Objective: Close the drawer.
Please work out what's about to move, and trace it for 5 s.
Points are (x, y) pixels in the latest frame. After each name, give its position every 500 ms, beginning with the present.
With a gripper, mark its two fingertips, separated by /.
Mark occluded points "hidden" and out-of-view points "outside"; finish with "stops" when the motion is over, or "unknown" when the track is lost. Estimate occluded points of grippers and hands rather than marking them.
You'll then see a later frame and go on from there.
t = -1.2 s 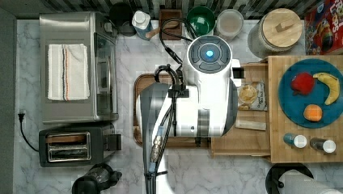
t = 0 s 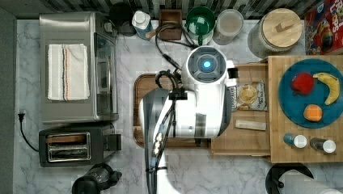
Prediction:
wooden drawer with black handle: (239, 109) (239, 109) (239, 109) (239, 109) (243, 109) (251, 109) (260, 109) (272, 109) (287, 109) (294, 109) (294, 109)
bag of potato chips: (243, 96) (243, 96) (243, 96) (243, 96) (246, 96) (255, 96) (264, 96) hidden hidden hidden hidden
pale rectangular bar: (250, 125) (250, 125) (250, 125) (250, 125) (254, 125) (262, 125) (271, 125) hidden hidden hidden hidden
gripper: (203, 93)/(187, 81) (190, 101)/(168, 93) (176, 100)/(166, 99) (174, 102)/(170, 102) (180, 104)/(176, 104) (203, 95)/(199, 96) (219, 96)/(215, 97) (232, 99)/(228, 100) (248, 103)/(244, 104) (254, 103)/(250, 104) (254, 103)/(250, 104)

